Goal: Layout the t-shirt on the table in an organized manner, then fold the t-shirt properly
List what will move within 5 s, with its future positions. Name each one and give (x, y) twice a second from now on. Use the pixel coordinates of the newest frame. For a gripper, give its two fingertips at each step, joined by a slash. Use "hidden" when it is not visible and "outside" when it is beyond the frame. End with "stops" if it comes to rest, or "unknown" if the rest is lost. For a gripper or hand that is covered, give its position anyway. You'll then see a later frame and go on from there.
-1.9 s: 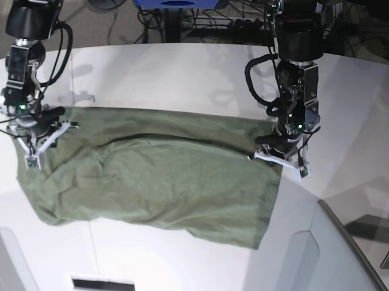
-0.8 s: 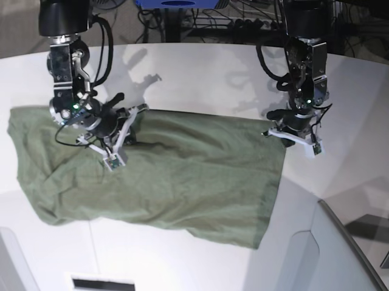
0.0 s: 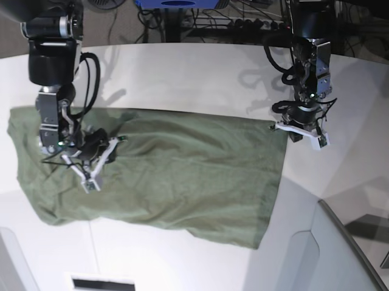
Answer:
green t-shirt: (151, 173) (151, 173) (151, 173) (151, 173) (151, 173) (151, 173) (151, 173) (150, 172) (152, 158) (153, 142) (156, 127)
robot's left gripper: (296, 138)/(296, 138) (327, 126)/(327, 126) (323, 98)/(309, 111) (314, 102)/(299, 114) (306, 107)/(291, 118) (307, 108)/(291, 119) (299, 129)/(284, 141) (276, 135)/(275, 136) (279, 140)/(277, 141) (286, 98)/(284, 99) (290, 83)/(289, 84)
robot's right gripper: (117, 161)/(117, 161) (32, 147)/(13, 135) (27, 124)/(19, 108) (22, 132)/(18, 119) (24, 128)/(20, 114) (28, 127)/(28, 124) (29, 125)/(29, 124) (29, 125)/(29, 124) (8, 129)/(8, 128) (17, 107)/(16, 107) (29, 86)/(28, 86)

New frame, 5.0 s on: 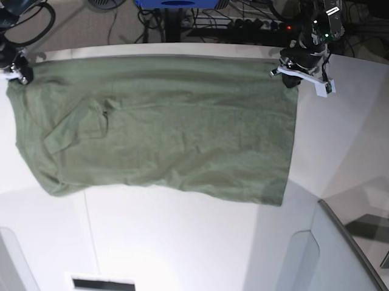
robot's left gripper: (290, 83)/(289, 84) (291, 80)/(289, 81) (291, 79)/(289, 80) (335, 70)/(307, 84) (343, 143)/(308, 150) (289, 154)/(289, 154) (313, 138)/(313, 138) (316, 134)/(316, 134) (310, 134)/(310, 134) stops
robot's right gripper: (29, 86)/(28, 86) (29, 83)/(29, 83) (30, 82)/(28, 81) (25, 86)/(18, 74) outside (26, 176)/(14, 168) (31, 162)/(19, 154) (38, 165)/(24, 160) (21, 158)/(8, 152) (31, 158)/(18, 152) (26, 163)/(25, 162)

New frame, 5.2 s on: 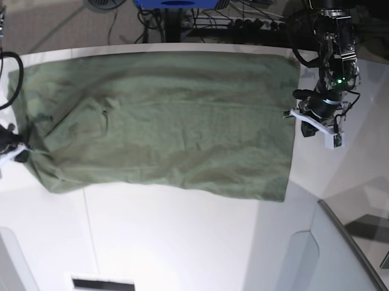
robot's left gripper: (306, 134)/(306, 134) (306, 134)/(306, 134) (307, 131)/(307, 131) (309, 128)/(309, 128) (309, 130)/(309, 130) (311, 143)/(311, 143) (316, 171)/(292, 181) (294, 169)/(289, 171) (303, 167)/(303, 167) (317, 165)/(289, 172) (297, 162)/(276, 169)
robot's right gripper: (28, 161)/(26, 161) (36, 130)/(35, 130) (39, 134)/(22, 131) (49, 162)/(34, 159) (52, 161)/(38, 157) (45, 163)/(44, 163) (44, 176)/(43, 176) stops

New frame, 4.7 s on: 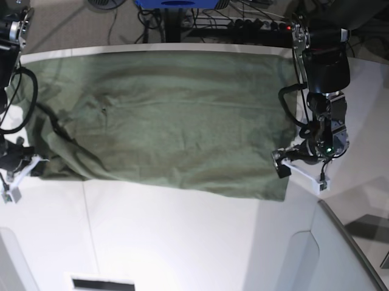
green t-shirt: (162, 121) (162, 120) (163, 118) (163, 115) (162, 113) (162, 113) (162, 113) (162, 114) (162, 121) (164, 133) (163, 131)
robot's left gripper: (310, 160)/(280, 170) (284, 164)/(268, 168) (279, 165)/(278, 166) (288, 133)/(288, 133) (309, 141)/(286, 143) (313, 164)/(293, 170) (308, 164)/(289, 171) (289, 166)/(288, 167) (295, 201)/(294, 202) (306, 218)/(305, 219) (306, 197)/(305, 197)
robot's right gripper: (45, 175)/(44, 175) (45, 175)/(44, 175) (45, 175)/(44, 175) (45, 172)/(44, 172) (45, 172)/(44, 172) (45, 172)/(44, 172) (45, 172)/(44, 172) (44, 173)/(44, 173) (41, 191)/(41, 191) (44, 204)/(44, 204) (48, 187)/(47, 187)

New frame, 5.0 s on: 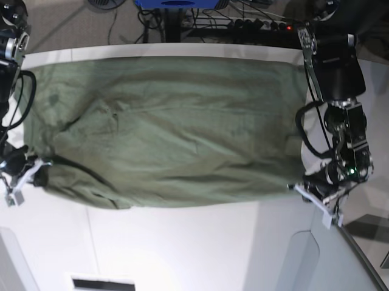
green t-shirt: (163, 131) (159, 119) (158, 118) (158, 116) (158, 116) (158, 116) (157, 119) (157, 126) (158, 120) (159, 111) (159, 107)
robot's left gripper: (306, 197)/(305, 197) (307, 147)/(305, 147) (304, 136)/(303, 136) (304, 138)/(303, 138) (304, 137)/(303, 137) (304, 137)/(303, 137) (308, 164)/(307, 164) (311, 177)/(310, 177) (317, 178)/(316, 178) (311, 143)/(310, 142) (312, 141)/(311, 141)
robot's right gripper: (48, 187)/(47, 187) (48, 155)/(47, 155) (39, 155)/(24, 156) (66, 179)/(52, 179) (67, 168)/(53, 167) (61, 167)/(59, 167) (59, 192)/(58, 192) (52, 205)/(52, 205) (41, 195)/(41, 195) (33, 164)/(32, 164) (37, 143)/(37, 143)

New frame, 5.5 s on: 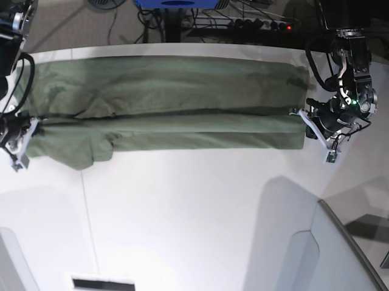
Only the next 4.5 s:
robot's left gripper: (311, 135)/(310, 134) (307, 125)/(306, 124) (304, 111)/(303, 110) (334, 123)/(302, 120) (362, 97)/(331, 102) stops
robot's right gripper: (40, 132)/(40, 133) (42, 123)/(42, 123) (46, 115)/(45, 115) (42, 143)/(21, 151) (76, 153)/(58, 158) (67, 156)/(67, 156) (75, 161)/(60, 165) (74, 154)/(64, 156) (63, 162)/(63, 162) (73, 161)/(54, 165)

